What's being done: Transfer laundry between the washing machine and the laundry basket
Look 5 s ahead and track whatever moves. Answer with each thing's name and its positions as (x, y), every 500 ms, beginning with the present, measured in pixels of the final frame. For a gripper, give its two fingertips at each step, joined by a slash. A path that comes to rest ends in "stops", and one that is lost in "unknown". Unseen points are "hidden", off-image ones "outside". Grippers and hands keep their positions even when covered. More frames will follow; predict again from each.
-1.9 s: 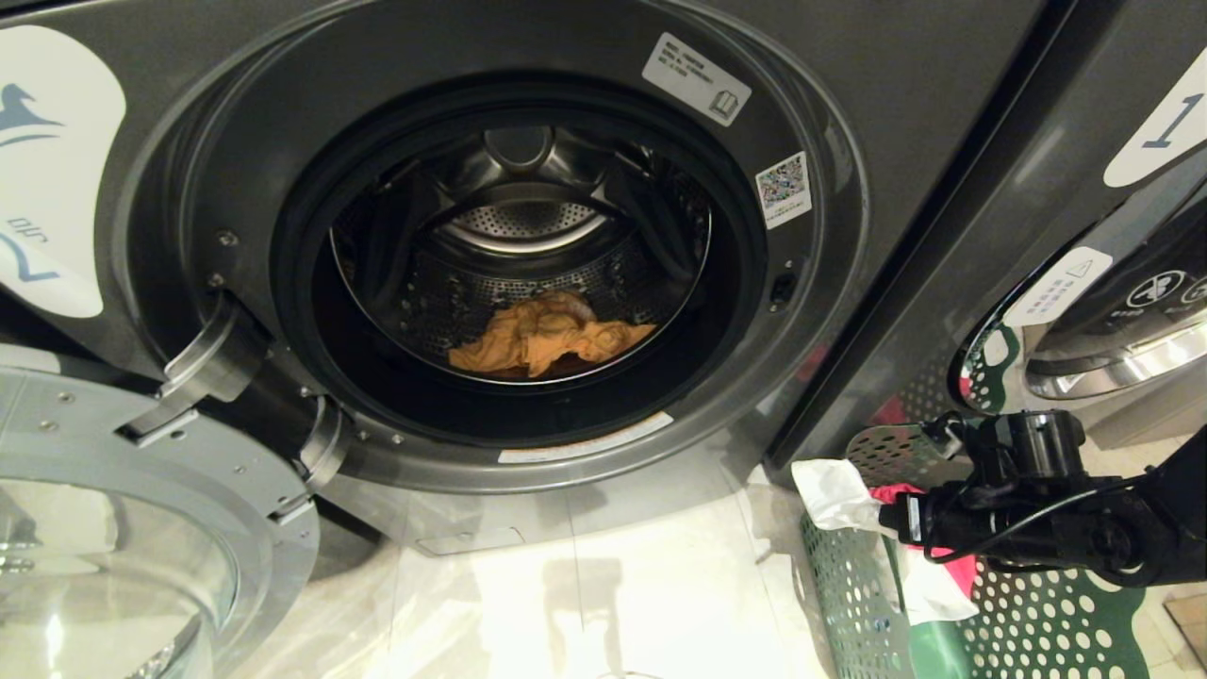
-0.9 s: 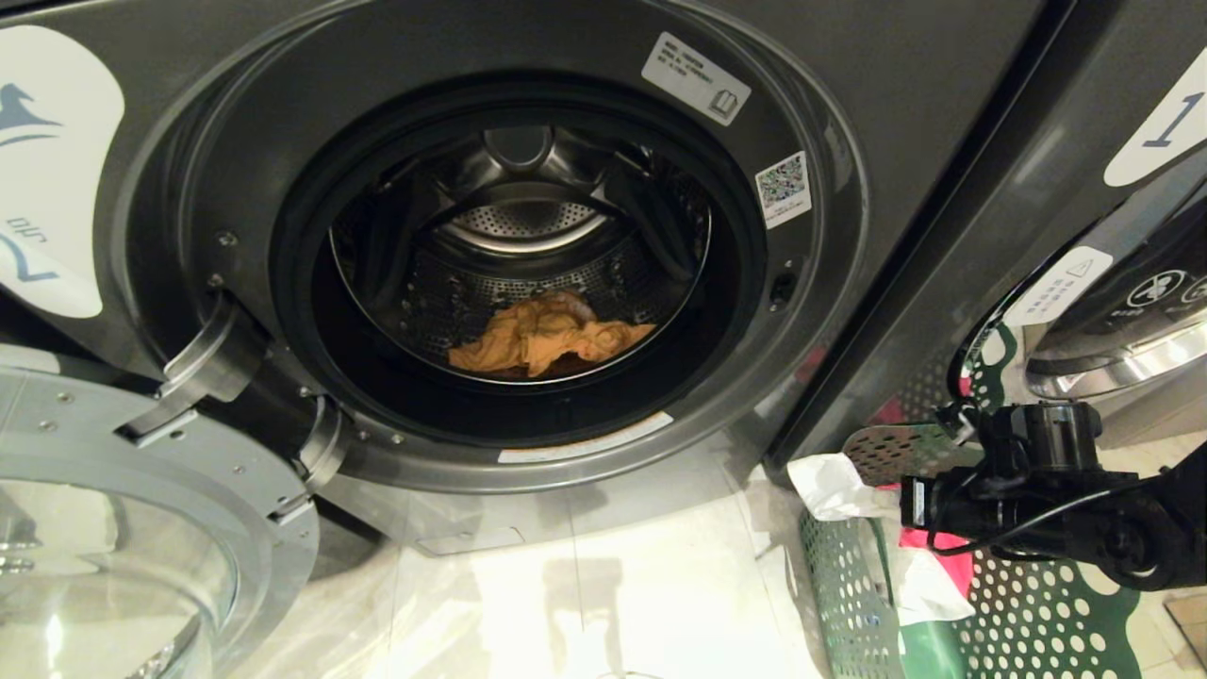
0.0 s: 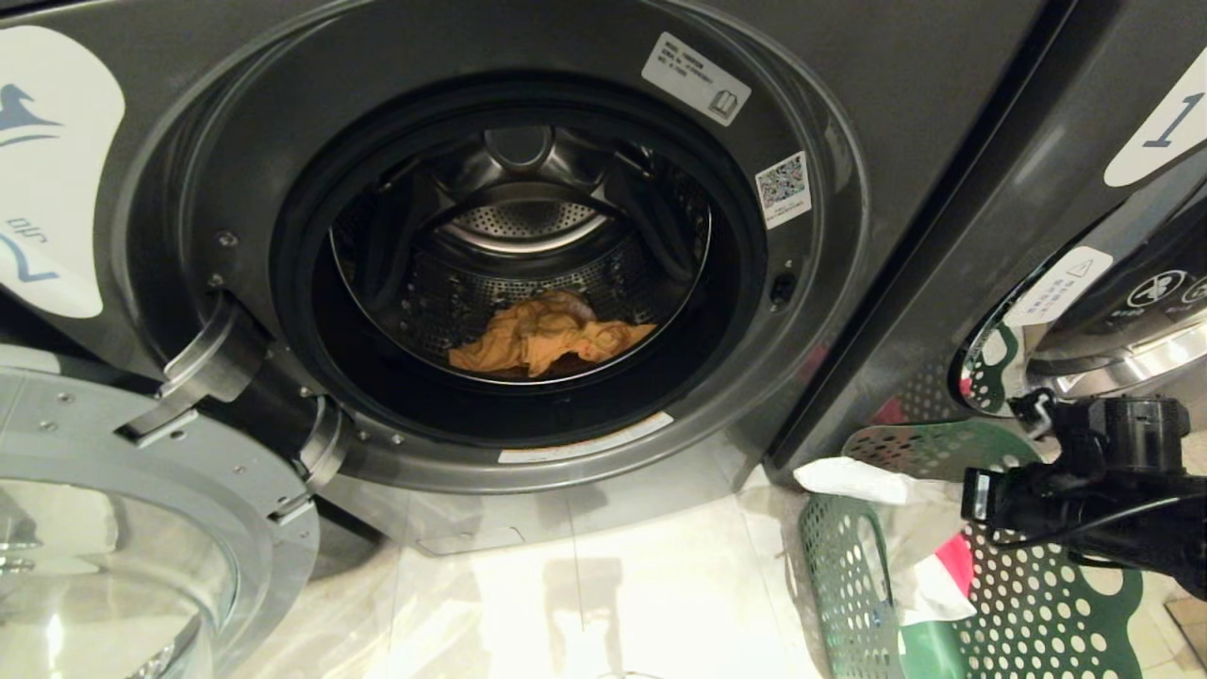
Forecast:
white cloth: (900, 528) (938, 544) (928, 561) (924, 566) (924, 566) (924, 566) (924, 566) (921, 564) (1024, 628) hidden hidden
orange garment: (549, 338) (549, 338) (549, 338) (549, 338) (549, 338) (549, 338) (549, 338) (545, 338) (660, 333) (833, 362) (962, 400)
robot's right gripper: (955, 484)/(959, 485) (1030, 506)/(1036, 507) (1018, 512)/(1071, 525) (989, 483)/(1048, 490) (1005, 491)/(1009, 490) (1069, 580)/(1073, 579) (1067, 593)/(1071, 591) (1028, 576)/(1032, 574) (1023, 577)/(1027, 574) (1028, 581)/(1032, 579) (1025, 526)/(1029, 525)

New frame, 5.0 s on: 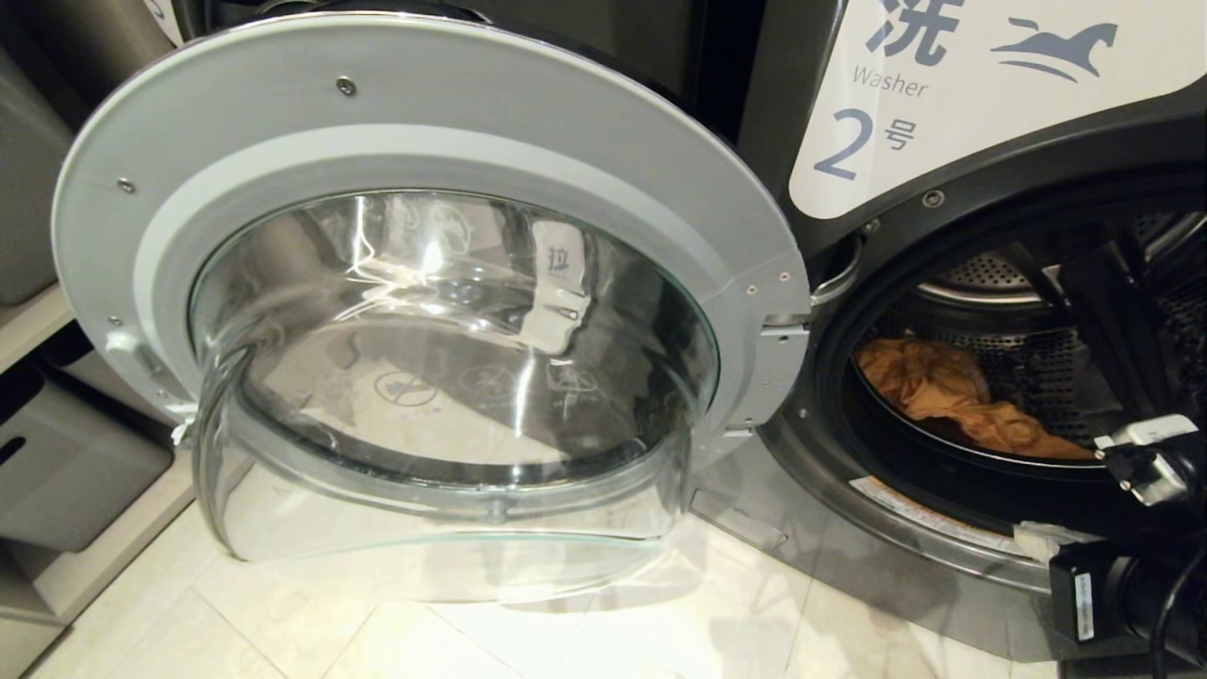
robot's right gripper: (1025, 526)/(1029, 525) (1028, 480)/(1033, 480) (953, 439)/(1022, 447) (960, 413)/(1053, 433) (923, 363)/(1007, 394) (898, 343)/(975, 372) (902, 344)/(979, 373) (908, 371)/(983, 399) (901, 373)/(973, 403) (903, 379)/(973, 410) (927, 391)/(949, 401)

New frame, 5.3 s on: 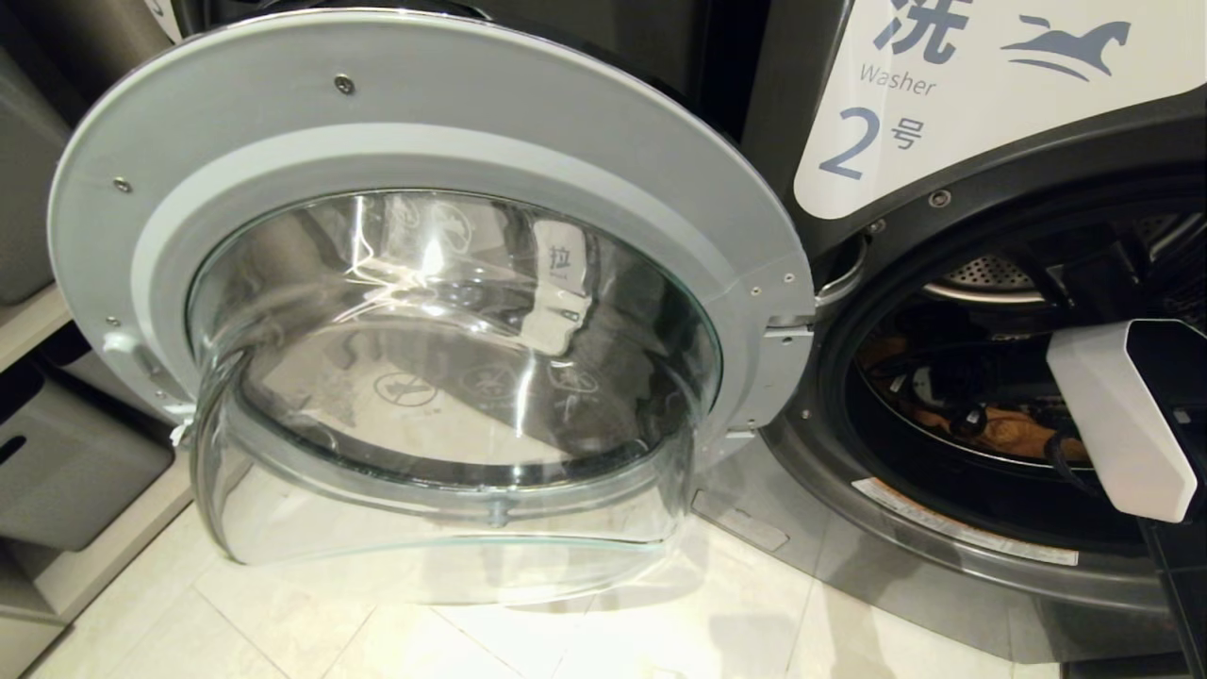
orange garment: (962, 400) (965, 400) (969, 400) (973, 400) (971, 398) (985, 395) (1027, 402) (1062, 477) (1081, 542) (1078, 605) (1059, 637)
robot's right gripper: (937, 393)/(942, 395) (950, 381)/(955, 383) (965, 366)/(969, 368) (989, 395)/(994, 397) (1017, 381)/(1023, 382) (1054, 348)/(1062, 348) (1130, 369)/(1138, 368) outside outside outside outside

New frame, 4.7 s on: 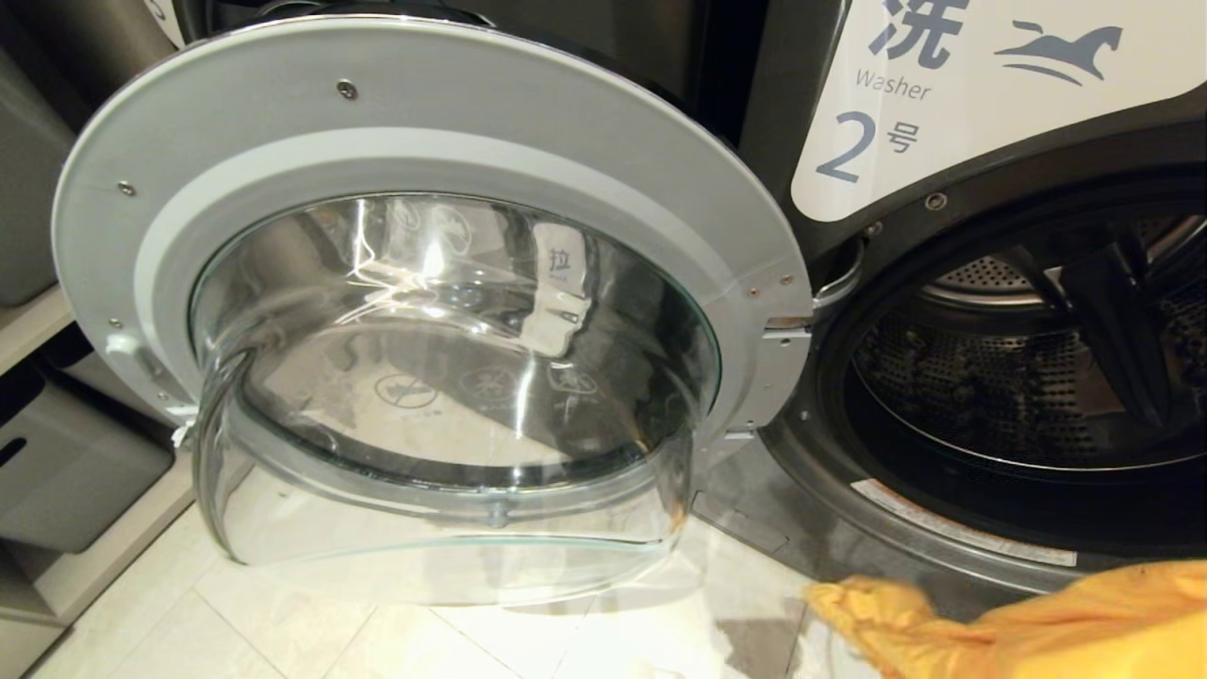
white cloth: hidden hidden hidden hidden (945, 582) (922, 568) stops
orange garment: (1066, 636) (1054, 637) (1018, 628) (1036, 635) (1053, 627) (1089, 568) (1084, 425) (1072, 392) (1056, 432) (1007, 497) (933, 585)

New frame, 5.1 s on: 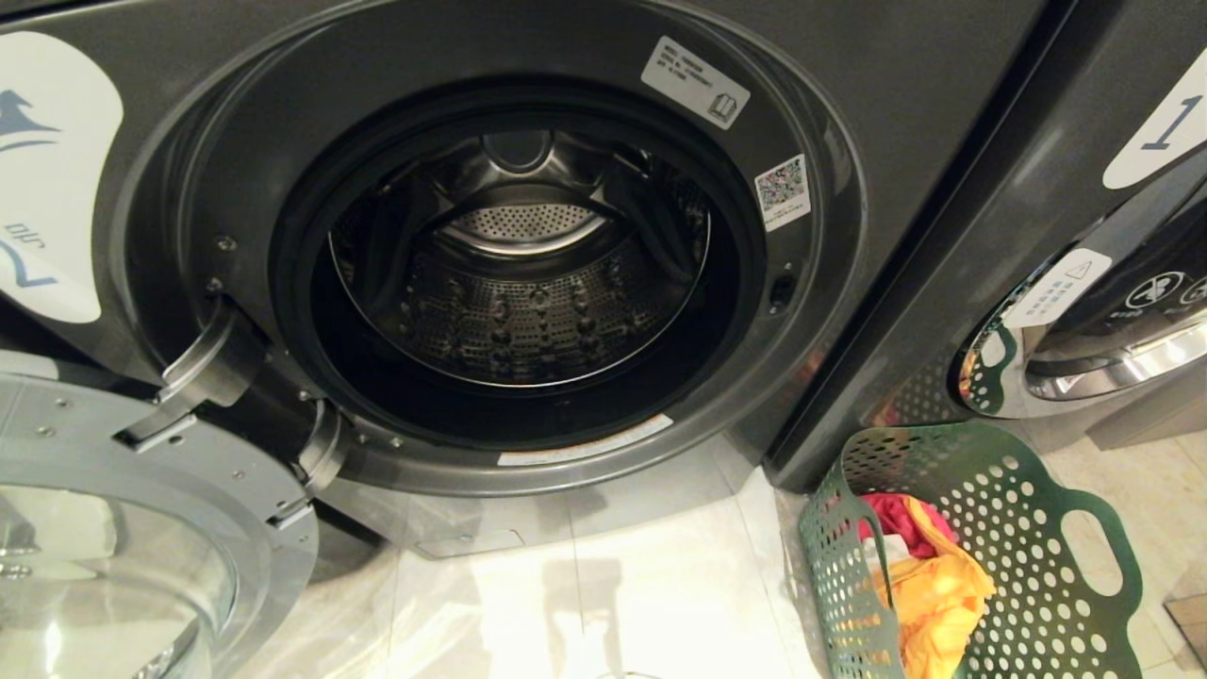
white cloth: (922, 568) (922, 568) (922, 568) (922, 568) (922, 568) (922, 568) (922, 568) (919, 572) (905, 591) (892, 610) (887, 623)
orange garment: (933, 596) (933, 596) (933, 596) (933, 596) (933, 596) (933, 596) (933, 596) (932, 599) (924, 613) (916, 627) (912, 635)

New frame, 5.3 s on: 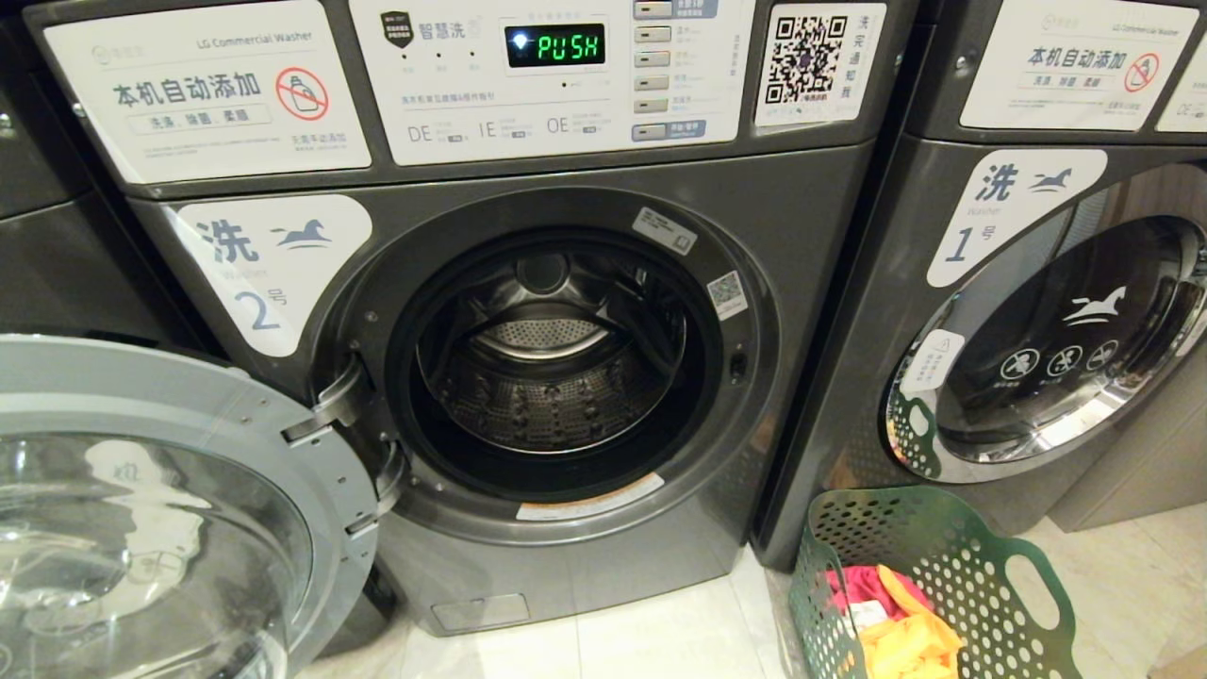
white cloth: (884, 630) (884, 630) hidden hidden hidden hidden (993, 627) stops
orange garment: (909, 639) (909, 639) hidden hidden hidden (1050, 662) (1019, 640) stops
robot's left gripper: outside outside outside outside outside outside outside outside outside (56, 38)/(61, 37) (188, 147)/(191, 146)

